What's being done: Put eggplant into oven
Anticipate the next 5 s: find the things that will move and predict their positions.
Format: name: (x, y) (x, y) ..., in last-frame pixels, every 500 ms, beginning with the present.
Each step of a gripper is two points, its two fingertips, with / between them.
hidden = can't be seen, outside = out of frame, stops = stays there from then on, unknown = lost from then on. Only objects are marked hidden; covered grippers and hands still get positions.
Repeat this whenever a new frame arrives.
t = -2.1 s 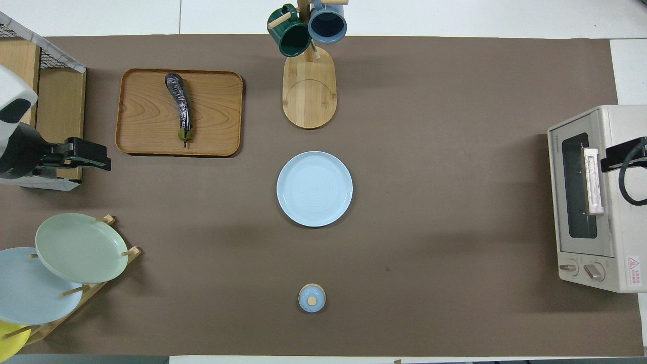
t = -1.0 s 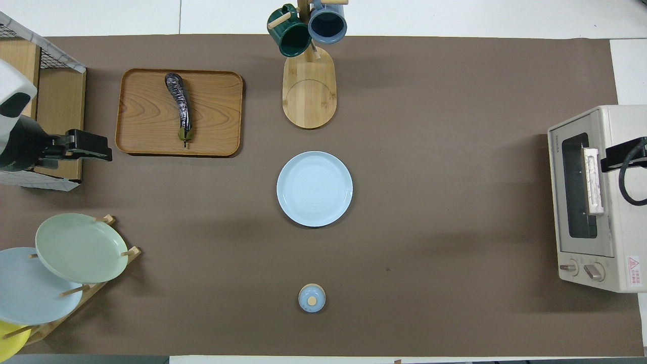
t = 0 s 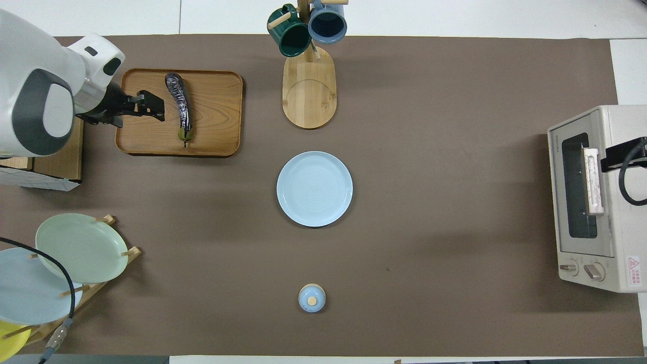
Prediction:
purple eggplant: (181, 107) (181, 107) (181, 107) (181, 107) (181, 107) (178, 107) (197, 123) (266, 168) (313, 199) (319, 196) (318, 193)
toaster oven door: (581, 184) (581, 184) (581, 184) (581, 184) (581, 184) (581, 184) (581, 184) (581, 184) (581, 184) (572, 184) (547, 186)
robot's left gripper: (159, 115)/(120, 121) (185, 99)/(151, 106) (191, 101)/(158, 108) (195, 102)/(163, 109) (193, 105)/(174, 109) (185, 106)/(175, 108) (189, 119)/(178, 122) (275, 161)/(264, 164) (324, 199)/(313, 201) (325, 192)/(315, 194) (328, 188)/(308, 192)
robot's right gripper: outside/(607, 166) outside/(607, 166) outside/(607, 166) outside/(607, 166) outside/(607, 166) outside/(607, 166) outside/(607, 166) (617, 168)/(608, 168) (598, 180)/(598, 180) (587, 179)/(587, 179) (520, 179)/(519, 179)

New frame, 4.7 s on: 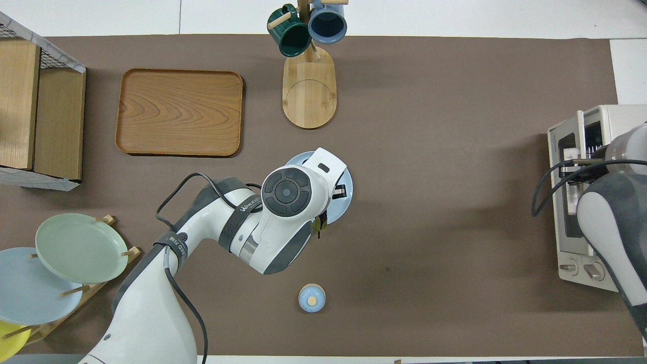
purple eggplant: (318, 193) (318, 193) (318, 193) (318, 193) (318, 193) (318, 193) (329, 192) (370, 188) (399, 185) hidden hidden
light blue plate: (314, 188) (314, 188) (314, 188) (314, 188) (314, 188) (314, 188) (325, 188) (366, 186) (396, 185) hidden hidden
toaster oven door: (568, 184) (536, 187) (525, 190) stops
robot's left gripper: (325, 192)/(314, 194) (318, 172)/(288, 180) (221, 130)/(181, 142) (137, 133)/(91, 140) (120, 164)/(71, 169) (122, 167)/(72, 171) (115, 165)/(64, 168) stops
robot's right gripper: (572, 179)/(572, 179) (501, 179)/(500, 179) (482, 175)/(482, 175) (410, 157)/(410, 156) (304, 183)/(284, 179) (295, 186)/(274, 185) (286, 200)/(267, 201) (297, 200)/(295, 201) (385, 167)/(384, 167) (489, 169)/(488, 169) (525, 172)/(524, 172)

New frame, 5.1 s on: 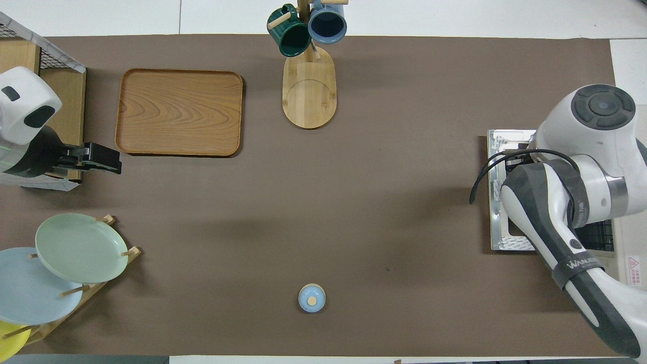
light blue plate: hidden hidden hidden (578, 182) (578, 182) (578, 182) hidden (596, 182) stops
toaster oven door: (524, 190) (524, 190) (524, 190) (524, 190) (524, 190) (524, 190) (537, 187) (579, 184) stops
robot's right gripper: (529, 173)/(528, 173) (537, 182)/(535, 182) (534, 176)/(516, 176) (479, 172)/(478, 172) (477, 181)/(476, 181) (484, 183)/(484, 183) (512, 178)/(512, 178) (596, 175)/(596, 175) (644, 159)/(644, 159) (641, 161)/(605, 165) (644, 164)/(588, 169)

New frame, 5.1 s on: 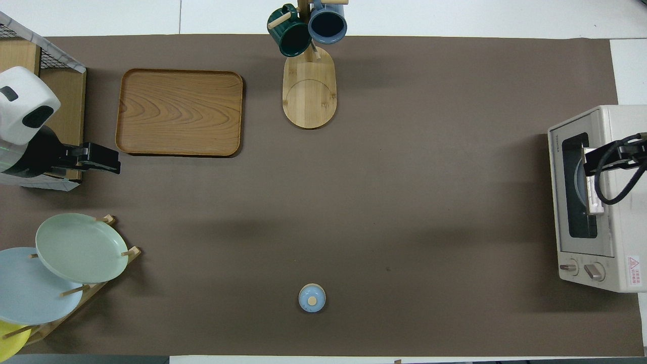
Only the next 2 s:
robot's right gripper: (646, 165)/(590, 170) outside/(598, 169) outside/(593, 156) stops

